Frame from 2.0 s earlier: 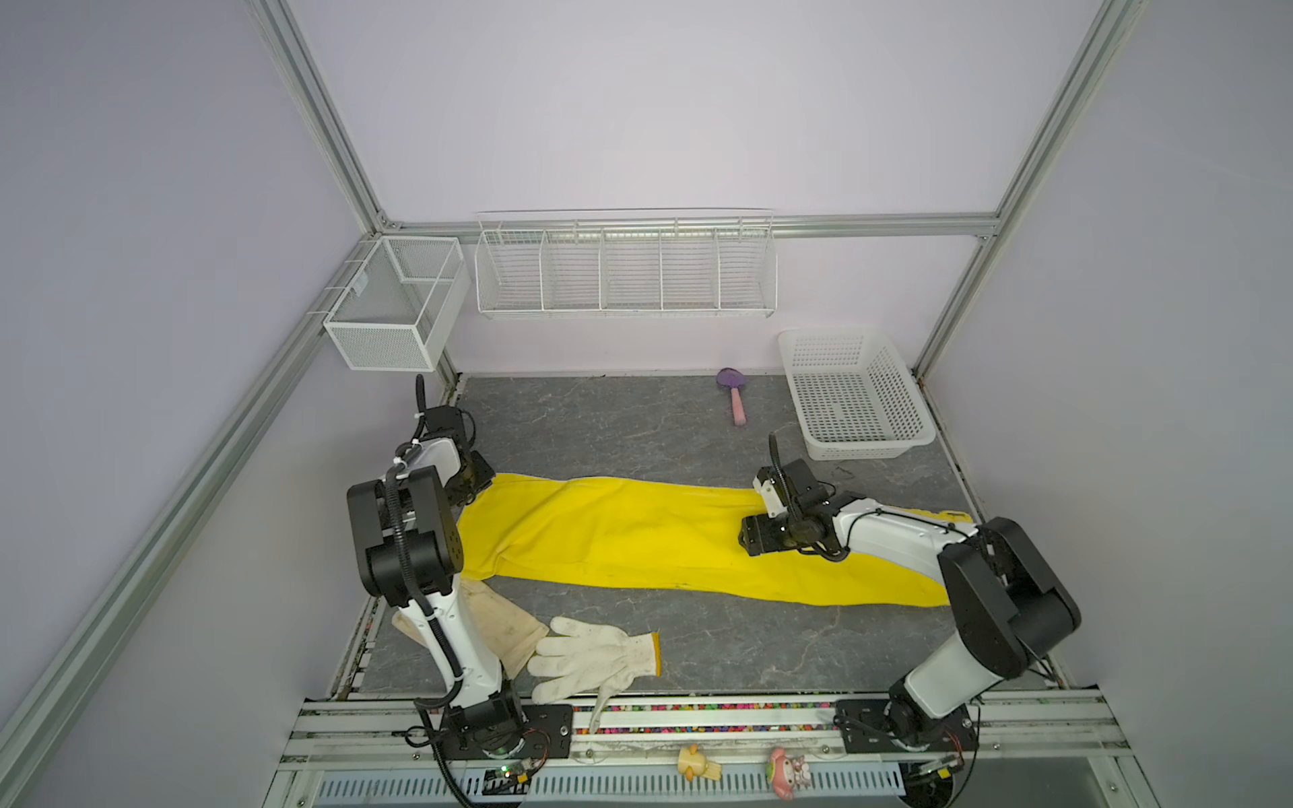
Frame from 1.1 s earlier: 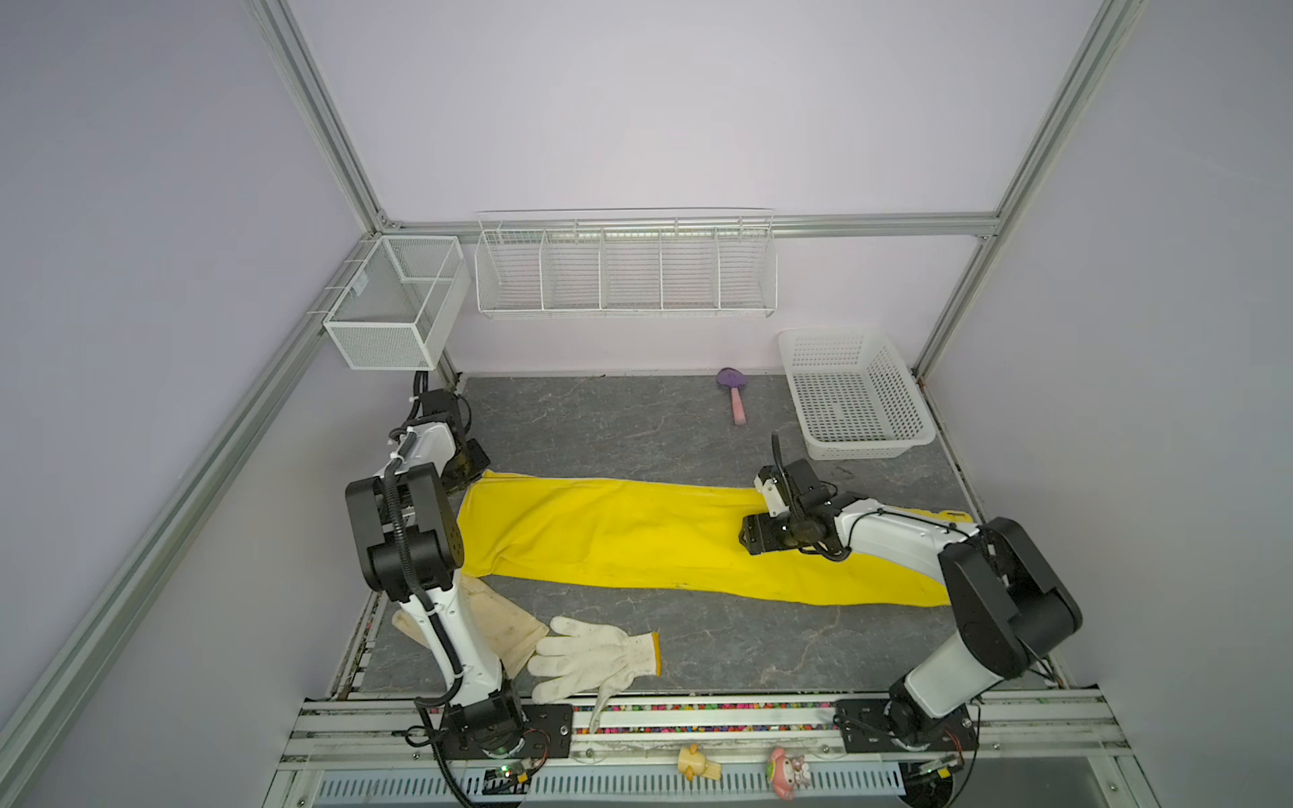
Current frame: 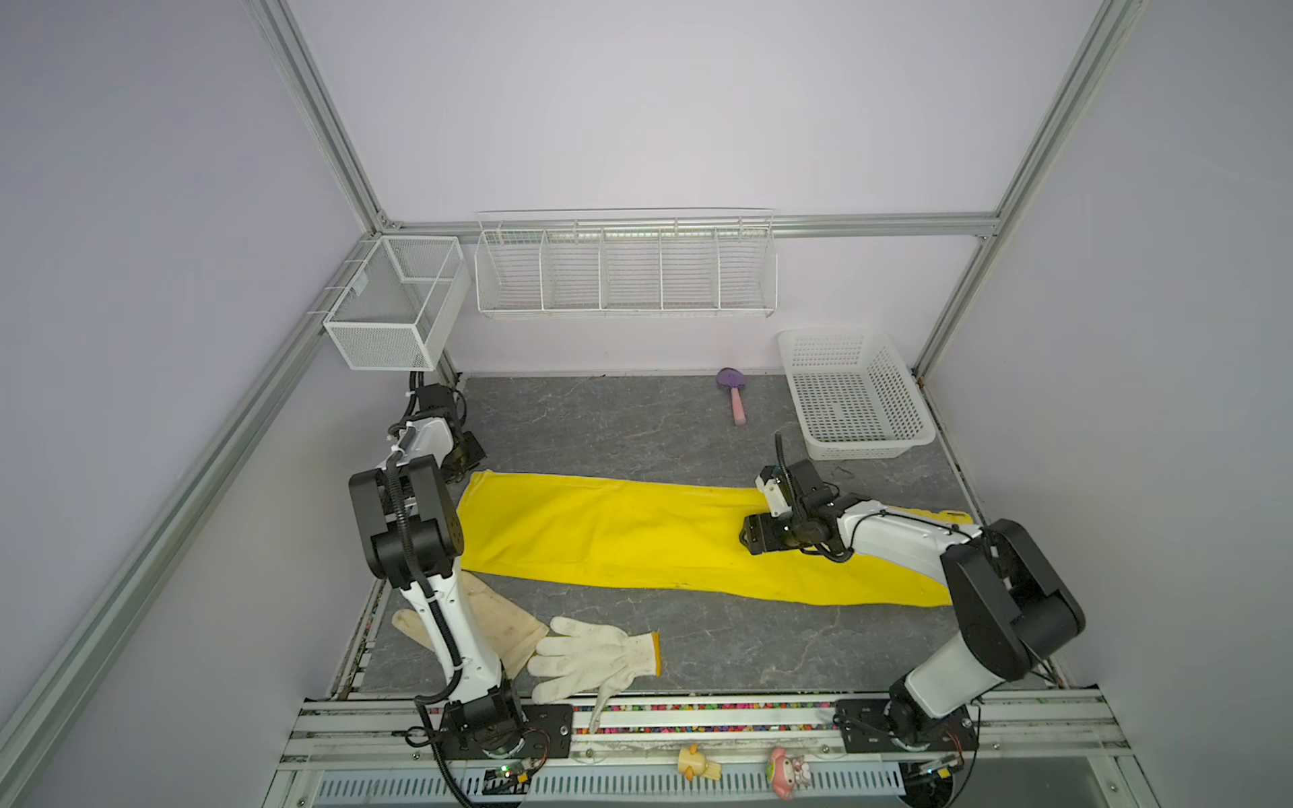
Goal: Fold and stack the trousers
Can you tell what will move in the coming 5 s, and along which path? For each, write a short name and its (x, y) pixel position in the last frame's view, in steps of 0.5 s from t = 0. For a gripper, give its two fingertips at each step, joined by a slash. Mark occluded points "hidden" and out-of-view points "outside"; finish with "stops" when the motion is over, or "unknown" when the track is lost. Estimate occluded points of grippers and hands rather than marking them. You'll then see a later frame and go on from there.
yellow trousers: (703, 541) (703, 541) (703, 541) (703, 541) (703, 539) (703, 537) (703, 537) (712, 538) (733, 540) (756, 543) (780, 546)
robot's left gripper: (460, 474)/(470, 468) (473, 510)/(491, 497) (495, 540)/(509, 530) (474, 527)/(497, 513) (452, 516)/(487, 507) (453, 509)/(484, 501) (465, 508)/(481, 504) (468, 509)/(469, 508) (489, 488)/(490, 487) (621, 475)/(622, 474) (711, 481)/(713, 480)
robot's right gripper: (742, 539)/(775, 535) (736, 558)/(767, 550) (731, 572)/(758, 561) (739, 574)/(769, 566) (751, 543)/(790, 537) (789, 516)/(833, 519) (801, 512)/(845, 517) (800, 510)/(843, 516) (793, 505)/(833, 513) stops

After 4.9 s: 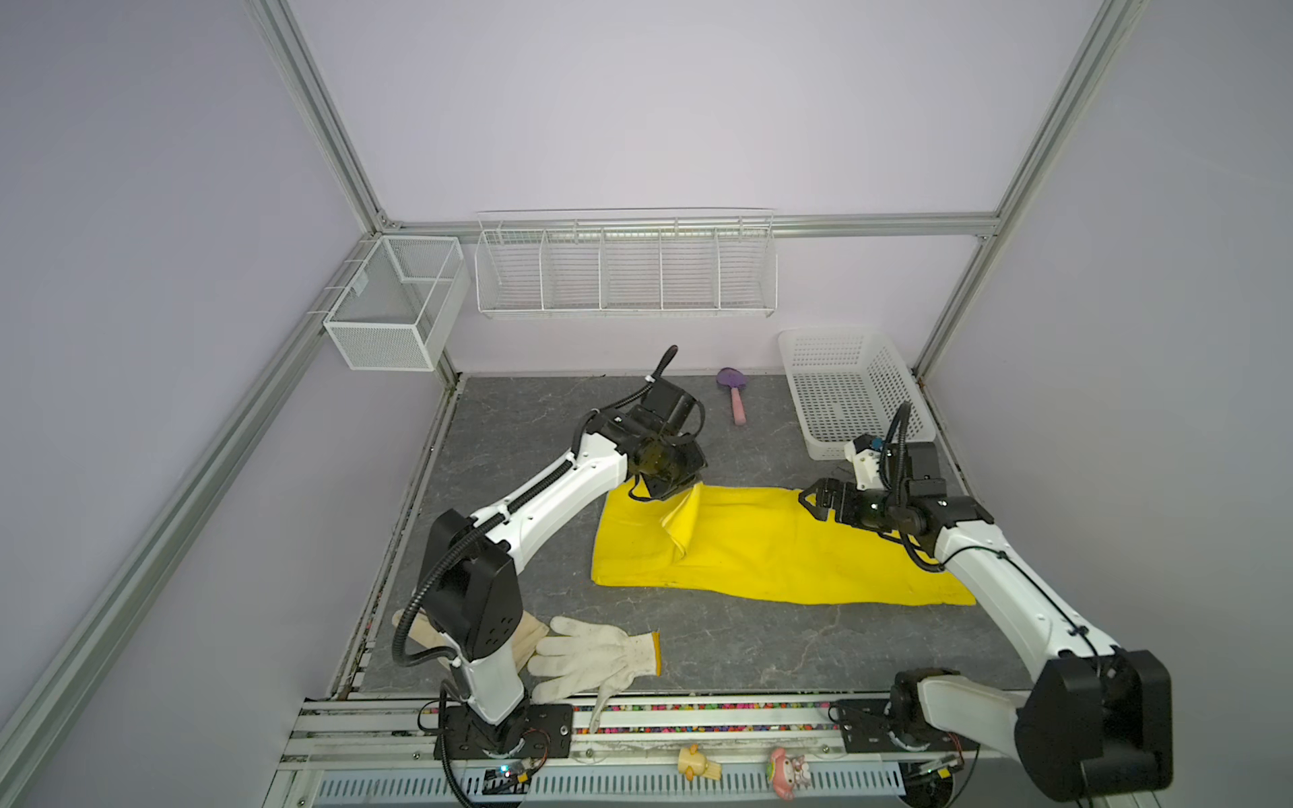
yellow trousers: (778, 545) (788, 547) (788, 547) (784, 545) (782, 543) (782, 543) (782, 543) (781, 543) (778, 543) (774, 541) (738, 544)
robot's left gripper: (697, 480)/(699, 479) (745, 498)/(746, 498) (755, 520)/(775, 511) (688, 509)/(710, 503) (650, 535)/(672, 529) (618, 528)/(640, 522) (601, 554)/(624, 550) (609, 575)/(627, 570) (612, 581)/(623, 578) (612, 569)/(613, 568) (572, 524)/(573, 524)
robot's right gripper: (800, 498)/(838, 507) (802, 500)/(840, 510) (805, 500)/(843, 510) (770, 510)/(799, 514) (741, 545)/(760, 541) (763, 570)/(778, 567) (762, 570)/(778, 567) (760, 564)/(776, 562) (753, 509)/(765, 508) (759, 509)/(779, 508) (806, 526)/(839, 532)

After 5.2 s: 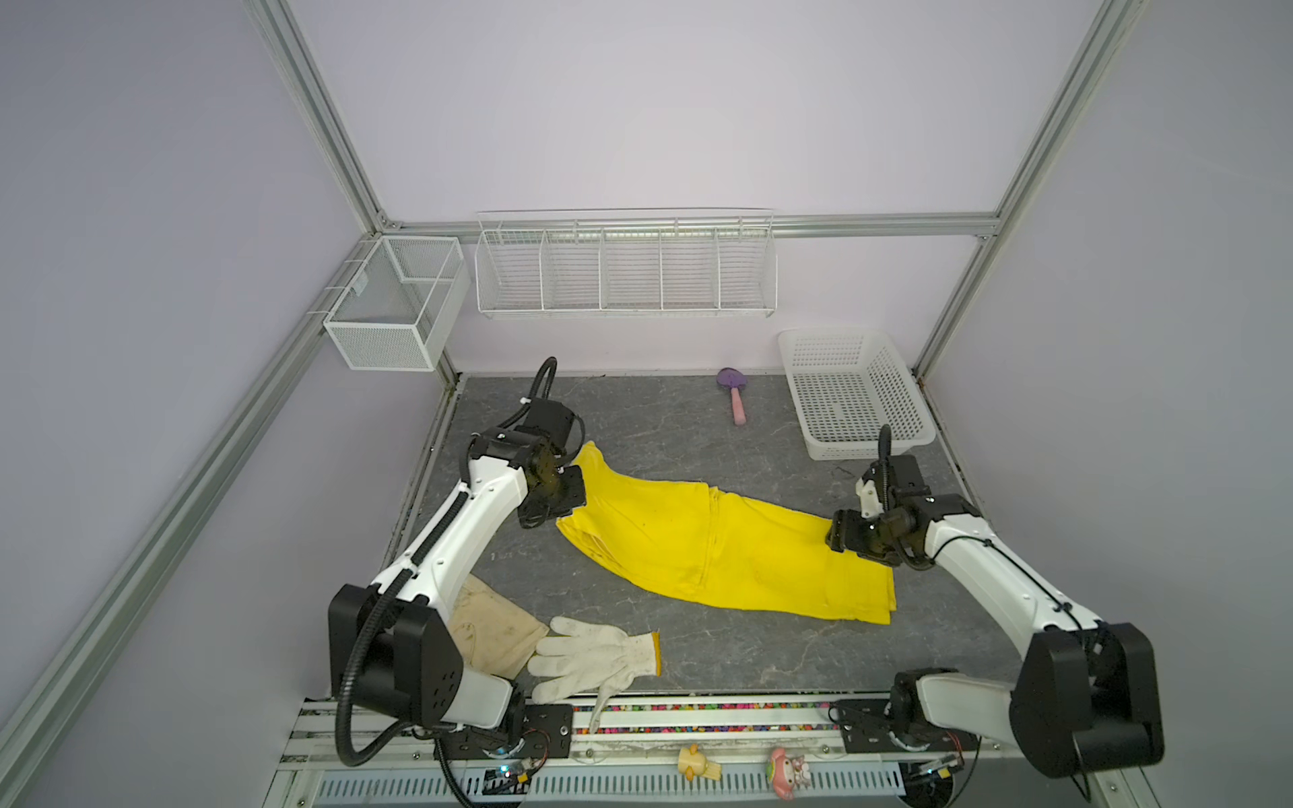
yellow trousers: (723, 545) (734, 548) (748, 551) (763, 553) stops
robot's left gripper: (565, 509)/(566, 509) (624, 482)/(625, 482) (736, 489)/(737, 489) (799, 513)/(800, 513) (832, 512)/(833, 513) (840, 541)/(841, 541) (836, 554)/(851, 561) (786, 522)/(804, 528) (731, 512)/(749, 515) (712, 531)/(730, 534) (706, 540)/(724, 543)
robot's right gripper: (827, 540)/(861, 550) (855, 565)/(883, 578) (850, 567)/(870, 576) (836, 549)/(852, 558) (823, 543)/(841, 556) (823, 516)/(839, 537) (819, 492)/(831, 518) (818, 486)/(830, 513) (801, 486)/(814, 511) (799, 476)/(807, 484) (814, 489)/(839, 499)

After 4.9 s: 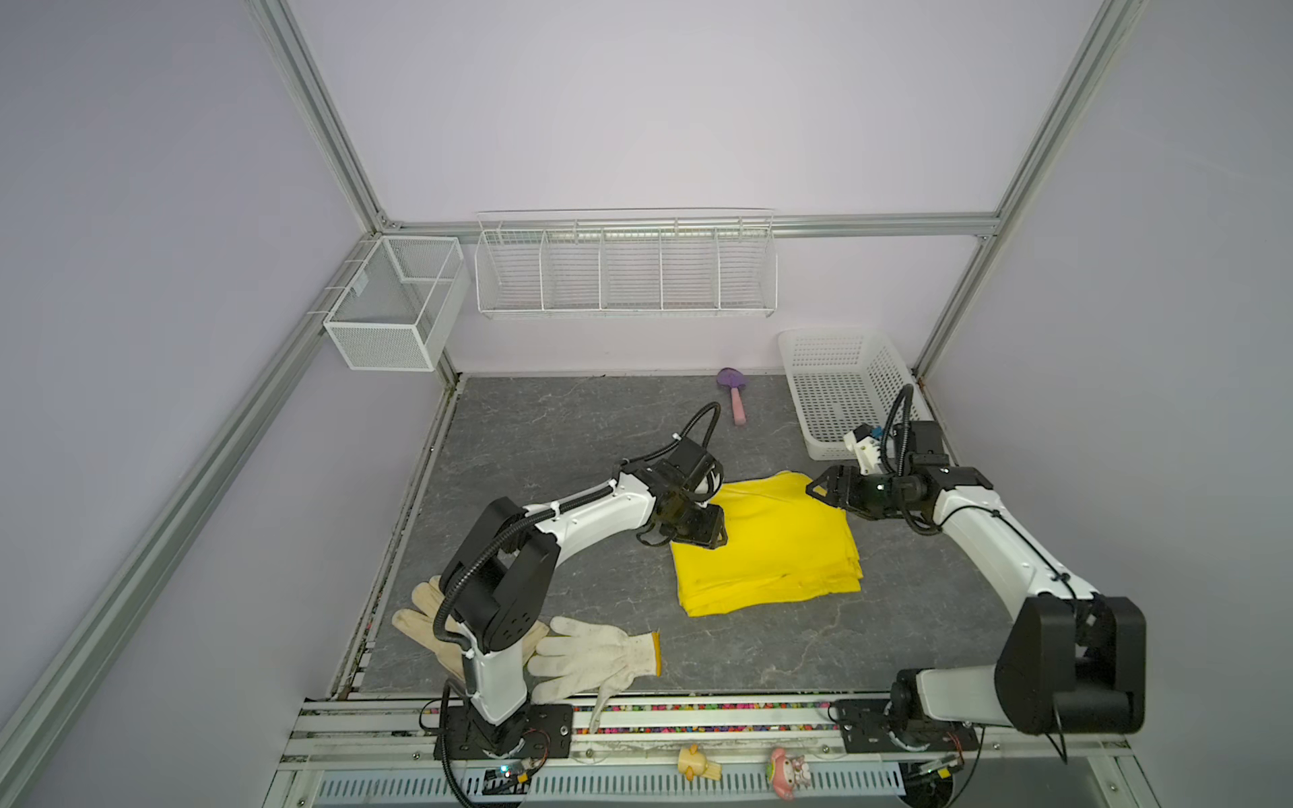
robot's left gripper: (707, 538)/(725, 541) (703, 544)/(721, 548) (700, 546)/(719, 550) (687, 547)/(705, 551) (682, 551)/(699, 555) (680, 547)/(698, 551) (689, 550)/(706, 552) (682, 562)/(700, 564) (674, 542)/(696, 543) (687, 537)/(709, 534) (686, 560)/(707, 558)
robot's right gripper: (807, 490)/(831, 500) (826, 529)/(852, 540) (831, 542)/(841, 544) (829, 537)/(833, 539) (851, 596)/(857, 599) (852, 547)/(878, 558) (832, 528)/(852, 533) (840, 504)/(847, 505) (842, 514)/(865, 519) (831, 559)/(852, 567) (812, 508)/(831, 515)

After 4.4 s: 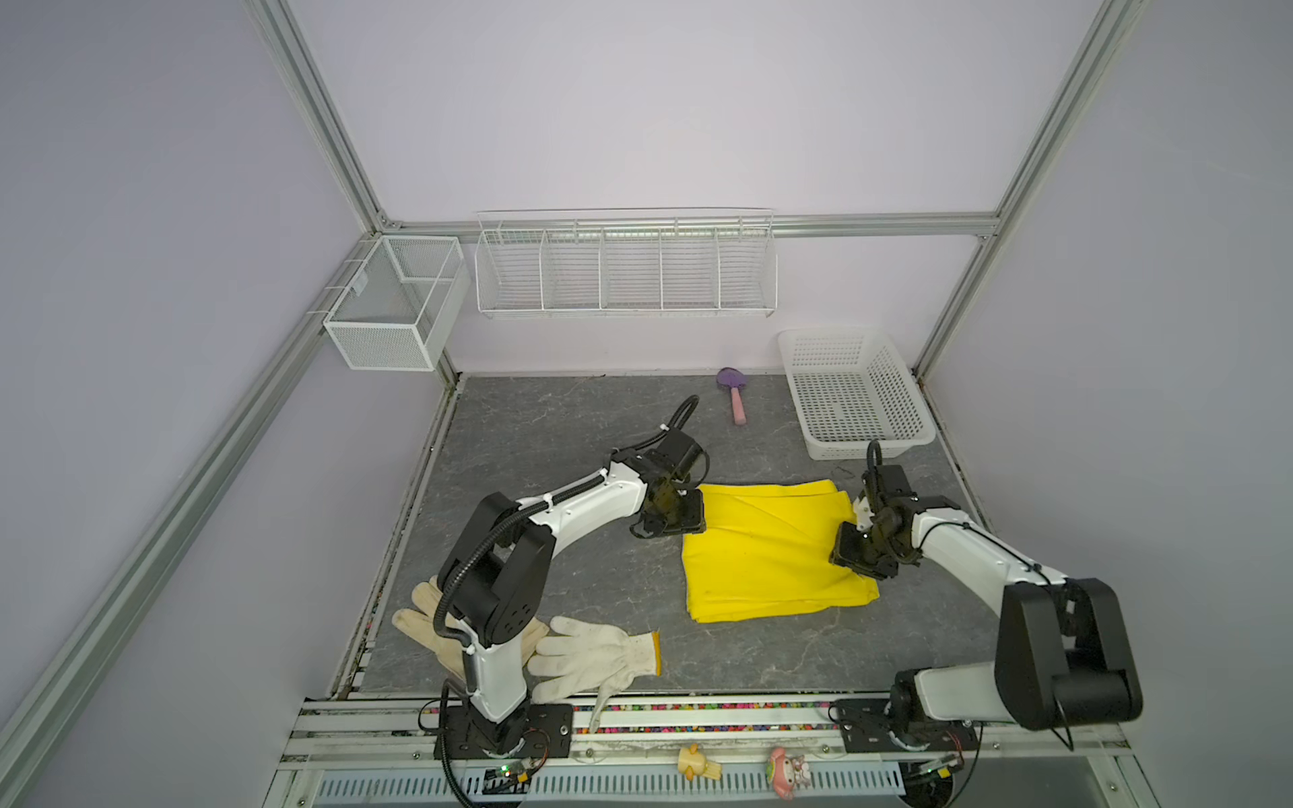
yellow trousers: (778, 551) (778, 552) (778, 553) (778, 553) (774, 550) (770, 546) (703, 518) (675, 514) (669, 515) (651, 492) (613, 483)
robot's left gripper: (682, 531)/(705, 529) (688, 557)/(710, 555) (691, 577)/(713, 575) (687, 583)/(709, 582) (677, 584)/(703, 582) (695, 594)/(696, 594) (603, 558)/(608, 556) (573, 521)/(612, 513) (644, 499)/(684, 490) (624, 474)/(662, 468) (573, 453)/(610, 456)
robot's right gripper: (831, 560)/(853, 568) (823, 532)/(843, 540) (800, 504)/(819, 508) (822, 501)/(841, 504) (827, 492)/(854, 498) (818, 538)/(842, 546) (734, 505)/(756, 509) (726, 480)/(762, 483) (800, 490)/(840, 496) (807, 493)/(848, 501) (809, 494)/(849, 502)

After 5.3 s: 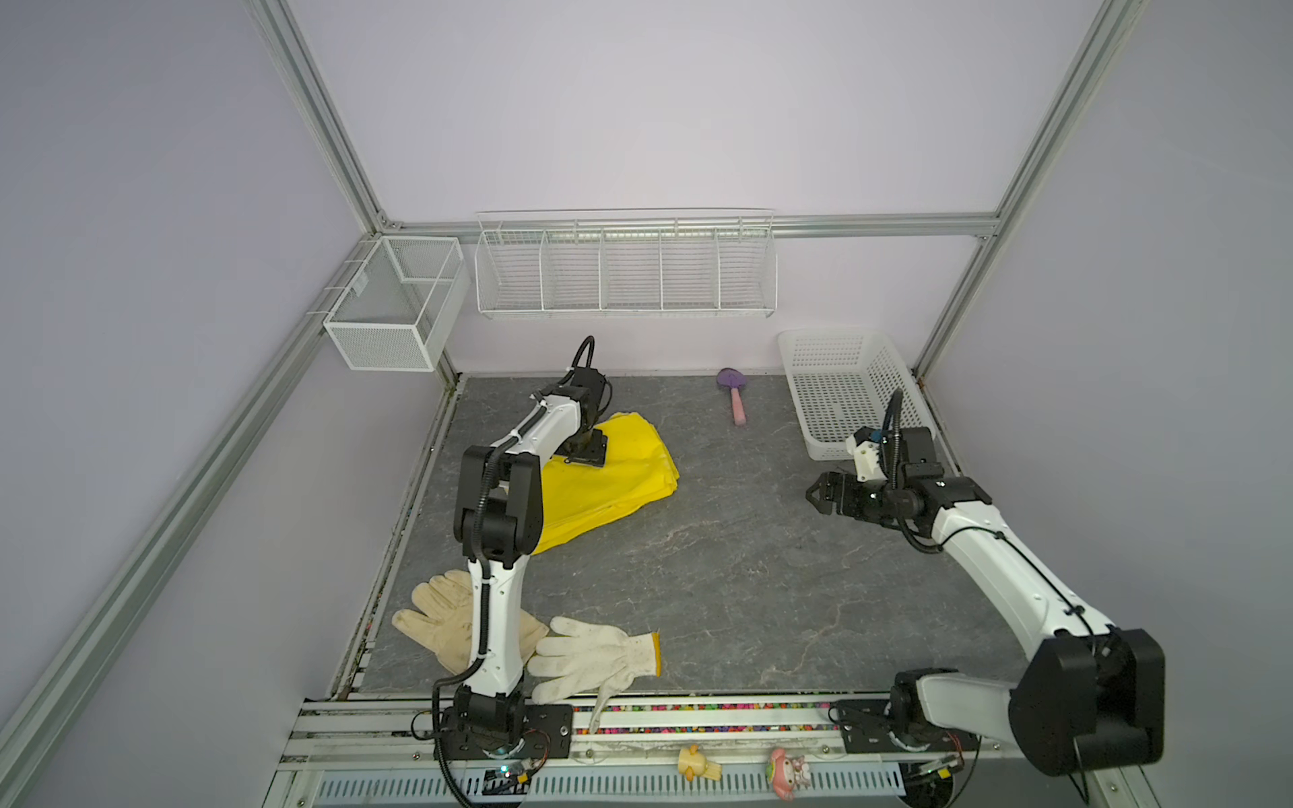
yellow trousers: (588, 479) (588, 479) (587, 477) (566, 458) (545, 441) (542, 438) (540, 437) (518, 424) stops
robot's left gripper: (555, 456)/(593, 461) (548, 495)/(591, 485) (541, 522)/(581, 509) (514, 491)/(553, 482) (480, 477)/(519, 466) (515, 460)/(558, 453) (565, 481)/(600, 477) (543, 458)/(575, 456) (543, 450)/(583, 446) (510, 497)/(559, 493) (502, 482)/(552, 476)
robot's right gripper: (807, 495)/(847, 503) (806, 493)/(844, 500) (805, 493)/(842, 500) (805, 493)/(842, 500) (806, 493)/(843, 500) (806, 494)/(843, 501) (806, 494)/(843, 500) (806, 495)/(843, 502) (813, 480)/(850, 487) (854, 484)/(897, 493) (842, 479)/(883, 481)

